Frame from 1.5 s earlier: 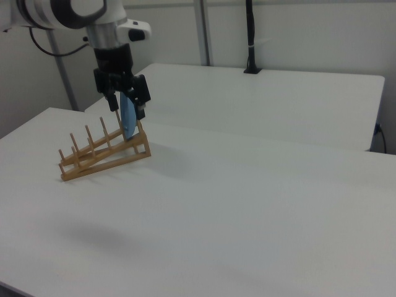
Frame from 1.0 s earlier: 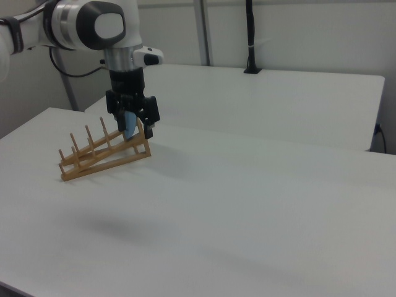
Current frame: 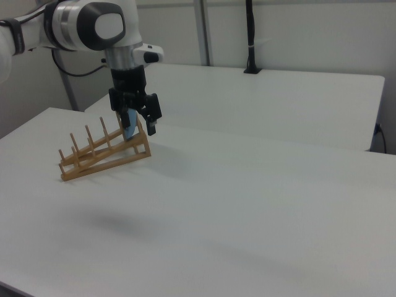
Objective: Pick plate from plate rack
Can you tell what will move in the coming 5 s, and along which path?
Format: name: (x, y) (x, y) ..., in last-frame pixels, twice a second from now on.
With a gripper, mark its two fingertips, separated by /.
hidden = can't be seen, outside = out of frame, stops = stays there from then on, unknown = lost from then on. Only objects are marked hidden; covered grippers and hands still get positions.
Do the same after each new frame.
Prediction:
blue plate: (128, 110) (128, 110) (128, 110) (128, 110) (128, 110) (128, 110) (128, 110) (128, 110) (126, 101) (123, 89) (136, 105)
gripper: (152, 134)/(128, 127) (157, 137)/(134, 130) (168, 137)/(146, 132) (164, 110)/(141, 107) (150, 80)/(128, 84) (139, 86)/(121, 92) (137, 91)/(125, 96) (134, 89)/(128, 92) (131, 88)/(129, 90) (129, 78)/(128, 79) (138, 55)/(137, 55)

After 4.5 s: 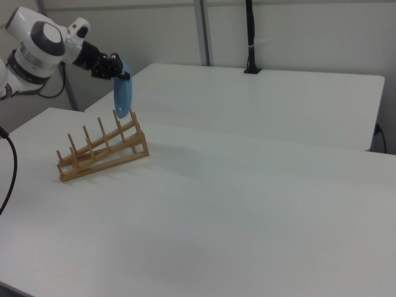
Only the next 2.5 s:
blue plate: (123, 89) (137, 106) (151, 122) (164, 178) (169, 207) (169, 213)
gripper: (129, 78)/(128, 78) (139, 55)/(137, 55) (164, 94)/(163, 94) (194, 185)/(192, 184) (200, 222)/(197, 220) (214, 206)/(189, 198)

